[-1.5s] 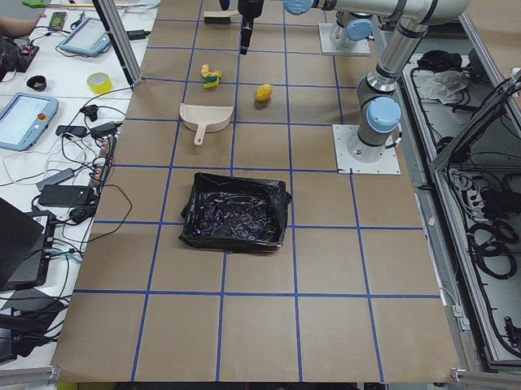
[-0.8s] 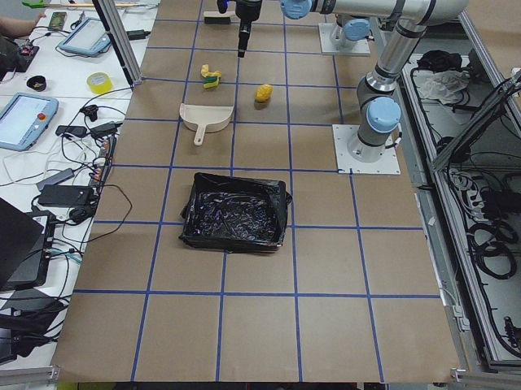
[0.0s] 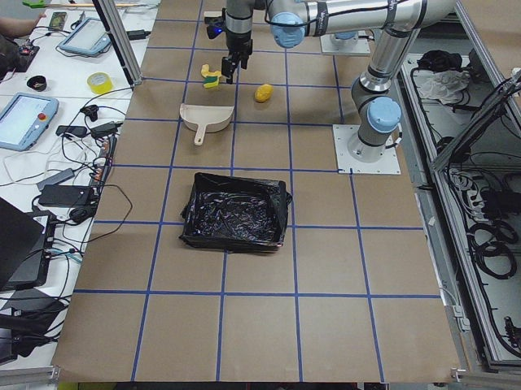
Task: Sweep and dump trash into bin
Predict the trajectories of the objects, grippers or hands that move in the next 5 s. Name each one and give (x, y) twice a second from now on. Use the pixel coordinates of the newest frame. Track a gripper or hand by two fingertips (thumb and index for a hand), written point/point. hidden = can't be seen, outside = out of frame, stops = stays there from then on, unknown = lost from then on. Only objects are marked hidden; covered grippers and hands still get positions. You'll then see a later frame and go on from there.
beige dustpan: (205, 120) (205, 120) (205, 120) (205, 120) (205, 120) (205, 120) (204, 120) (202, 120) (202, 120) (209, 119) (219, 118)
hand brush with black bristles: (224, 17) (224, 17) (224, 17) (224, 16) (222, 15) (216, 36) (214, 56) (217, 75) (214, 94) (214, 83) (218, 69)
yellow and green sponge: (211, 82) hidden hidden hidden hidden hidden hidden hidden (213, 115) (221, 114) (230, 113)
curved croissant piece: (210, 71) hidden hidden hidden (210, 71) (210, 71) (210, 71) hidden (211, 108) (219, 108) (229, 108)
robot's left gripper: (229, 93)/(244, 79) (215, 110)/(235, 100) (197, 123)/(220, 122) (192, 129)/(215, 129) (190, 135)/(212, 135) (193, 138)/(214, 137) (194, 138)/(213, 137) (200, 138)/(208, 138) (200, 138)/(208, 137) (200, 137)/(208, 136) (215, 135)/(223, 135)
robot's right gripper: (246, 10)/(244, 1) (248, 15)/(246, 8) (249, 17)/(248, 10) (248, 15)/(248, 12) (247, 13)/(246, 10) (241, 33)/(241, 29) (240, 61)/(240, 56) (247, 80)/(247, 76) (249, 101)/(250, 98) (247, 101)/(248, 97) (248, 73)/(249, 69)

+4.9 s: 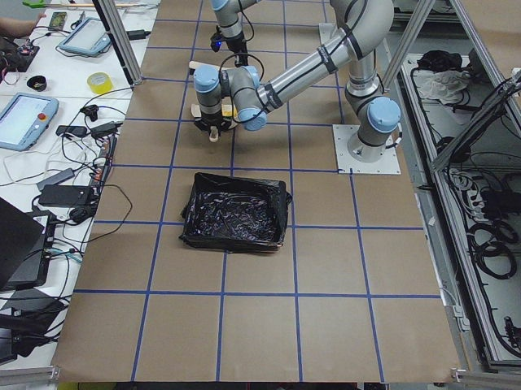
beige dustpan: (216, 118) (232, 119) (248, 119) (252, 119) (252, 119) (252, 119) (252, 119) (252, 122) (247, 131) (240, 145) (233, 159)
hand brush with black bristles: (214, 70) (236, 65) (258, 60) (266, 66) (269, 75) (269, 86) (264, 98) (258, 91) (248, 68) (237, 43) (226, 17)
yellow and green sponge: (227, 113) (243, 114) (259, 115) (263, 115) (264, 115) hidden hidden hidden hidden hidden (251, 160)
curved croissant piece: (225, 108) (243, 110) (260, 112) (265, 112) (265, 113) hidden hidden hidden hidden hidden (234, 153)
oval yellow bread roll: hidden hidden (263, 93) (263, 93) (263, 93) (256, 99) (244, 109) (237, 115) (233, 125) (226, 141) (219, 158)
robot's left gripper: (210, 135)/(218, 135) (232, 136)/(240, 137) (246, 135)/(253, 135) (248, 136)/(255, 136) (248, 136)/(256, 136) (248, 136)/(256, 136) (248, 136)/(256, 136) (247, 140)/(255, 140) (245, 144)/(253, 143) (243, 156)/(251, 154) (257, 186)/(265, 182)
robot's right gripper: (247, 78)/(247, 74) (264, 54)/(265, 50) (286, 58)/(287, 54) (304, 76)/(305, 72) (315, 89)/(316, 84) (303, 99)/(304, 94) (294, 109)/(294, 104) (292, 101)/(292, 96) (281, 71)/(281, 66) (266, 38)/(266, 34) (252, 19)/(253, 15)

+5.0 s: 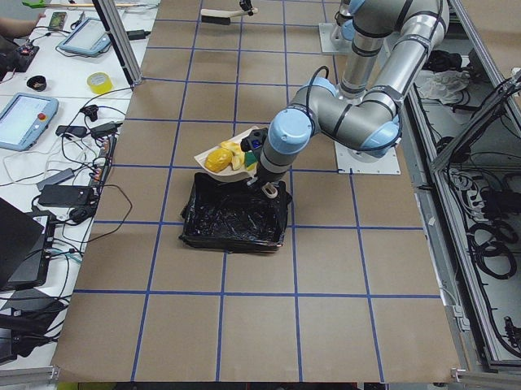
beige dustpan: (232, 160) (240, 181) (247, 202) (255, 223) (244, 204) (231, 182) (217, 156) (200, 124) (196, 116) (196, 117) (198, 119)
yellow and green sponge: (251, 160) (252, 178) (254, 195) (255, 213) (249, 216) (241, 218) (237, 219) stops
curved croissant piece: (234, 153) hidden hidden hidden hidden hidden (256, 200) stops
oval yellow bread roll: (218, 159) (222, 173) (225, 188) (228, 202) stops
robot's left gripper: (258, 189)/(267, 184) (277, 229)/(286, 223) (273, 239)/(284, 233) (254, 234)/(267, 232) (240, 227)/(253, 227) (223, 208)/(235, 210) (205, 169)/(216, 172) (191, 143)/(200, 145) (187, 134)/(196, 135) (189, 137)/(197, 138) (194, 139)/(202, 139)
robot's right gripper: (252, 18)/(252, 14) (249, 14)/(249, 11) (248, 17)/(247, 14) (250, 19)/(250, 16) (250, 20)/(250, 14) (247, 12)/(246, 2) outside outside outside outside outside

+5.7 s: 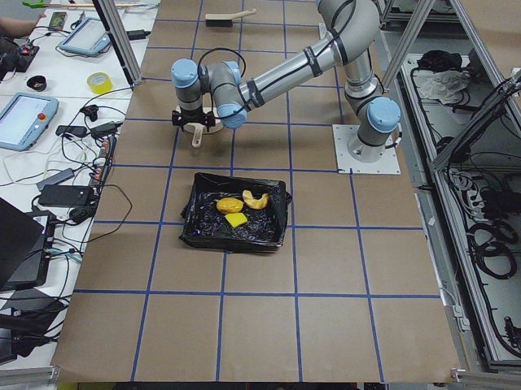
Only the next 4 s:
human hand: (37, 19)/(43, 15) (37, 19)/(43, 15) (37, 19)/(43, 15) (37, 19)/(43, 15) (37, 19)/(43, 15) (35, 18)/(41, 17) (30, 16)/(38, 20) (25, 15)/(35, 23) (32, 21)/(37, 23)
robot's left gripper: (186, 127)/(209, 126) (198, 89)/(221, 86) (213, 61)/(232, 52) (231, 52)/(243, 38) (245, 55)/(250, 39) (249, 60)/(253, 44) stops

